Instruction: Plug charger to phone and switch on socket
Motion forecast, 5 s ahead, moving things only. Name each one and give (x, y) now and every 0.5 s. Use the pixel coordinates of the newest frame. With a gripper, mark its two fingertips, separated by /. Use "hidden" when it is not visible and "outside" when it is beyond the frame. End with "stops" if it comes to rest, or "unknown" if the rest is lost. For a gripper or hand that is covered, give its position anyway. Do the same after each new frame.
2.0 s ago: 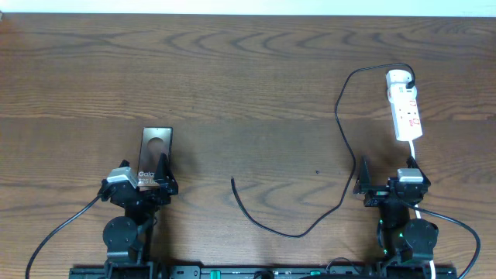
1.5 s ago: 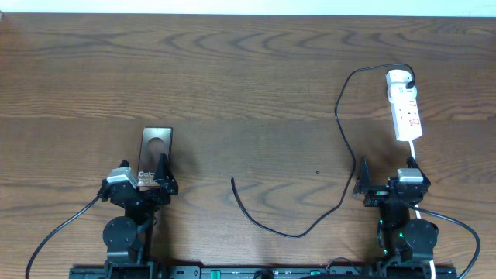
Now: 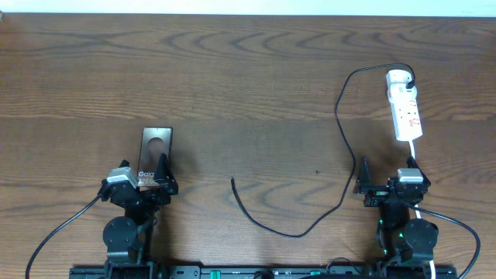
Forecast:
robot's left gripper: (129, 161)/(163, 156) (129, 161)/(163, 156) (129, 161)/(163, 156) (127, 158)/(163, 152) (117, 105)/(158, 103) (147, 111)/(166, 111) (141, 120)/(178, 120) (146, 144)/(181, 144) (140, 145)/(176, 145) (141, 150)/(177, 150) (133, 152)/(167, 148)

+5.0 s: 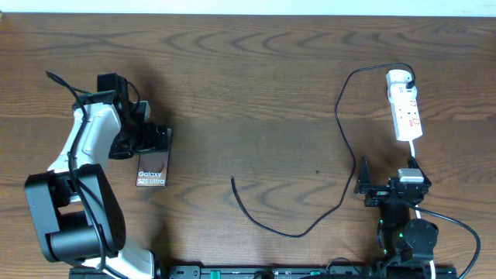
robot's left gripper: (133, 152)/(167, 148) (138, 159)/(171, 157) (139, 158)/(172, 158) (134, 154)/(168, 155) (136, 155)/(170, 157) (142, 152)/(175, 156) (143, 154)/(176, 158) stops

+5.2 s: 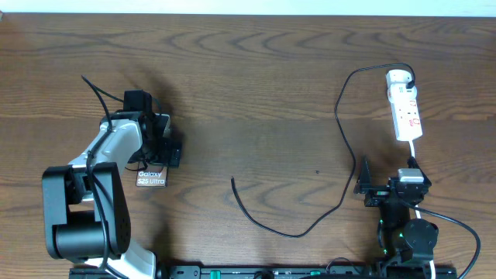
Galaxy S25 Ultra phone: (155, 157) (155, 157) (156, 157) (157, 157) (157, 157) (157, 157) (157, 157) (157, 154) (157, 149) (156, 143) (165, 134)
robot's left gripper: (142, 157)/(175, 161) (142, 157)/(176, 161) (143, 157)/(175, 161) (144, 157)/(174, 160) (145, 157)/(173, 160) (147, 157)/(171, 160) (147, 157)/(171, 160) (146, 157)/(171, 160) (146, 156)/(171, 159) (146, 157)/(171, 160) (143, 131)/(170, 129)

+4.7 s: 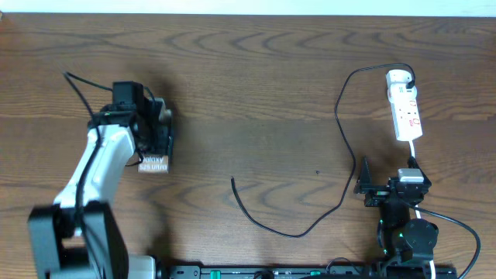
Galaxy S25 Ultra phone: (156, 141) (173, 128) (183, 121) (189, 118) (189, 118) (186, 120) (178, 126) (177, 125) (175, 125) (177, 127) (187, 128)
robot's left gripper: (144, 140)/(170, 142) (160, 130)/(184, 123) (184, 126)/(192, 104) (190, 128)/(191, 101) (192, 128)/(192, 101) (184, 130)/(186, 102) (174, 134)/(177, 107) (174, 135)/(178, 108) (170, 134)/(175, 107) (169, 136)/(173, 109) (183, 140)/(186, 113)
robot's right gripper: (364, 158)/(408, 158) (364, 158)/(408, 158) (364, 158)/(408, 158) (364, 158)/(408, 158) (364, 158)/(408, 158) (365, 157)/(409, 158) (368, 154)/(413, 155) (355, 153)/(399, 145) (320, 100)/(345, 82) (259, 95)/(265, 93) (205, 122)/(214, 120)

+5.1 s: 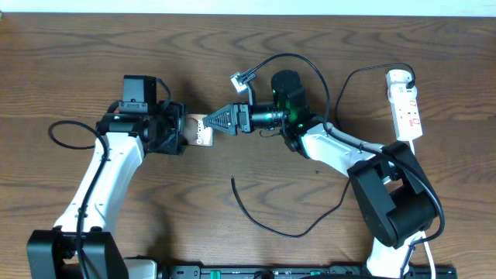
Galaxy S25 Ultra phone: (190, 129) (194, 129) (198, 129) (201, 130) (203, 131) (204, 131) (206, 132) (206, 129) (206, 129) (207, 130) (224, 114)
robot's left gripper: (184, 140)/(186, 113) (187, 140)/(187, 113) (196, 142)/(198, 115) (196, 142)/(198, 114) (198, 142)/(199, 115) (198, 142)/(200, 115) (200, 143)/(203, 116) (200, 140)/(203, 113) (200, 140)/(203, 113) (200, 142)/(203, 109) (203, 126)/(211, 93)
robot's right gripper: (204, 122)/(213, 120) (199, 129)/(209, 124) (201, 128)/(209, 124) (204, 126)/(213, 125) (201, 128)/(210, 127) (202, 128)/(208, 127) (204, 127)/(208, 127) (204, 127)/(207, 127) (206, 126)/(206, 126) (206, 127)/(206, 127) (222, 113)/(222, 113)

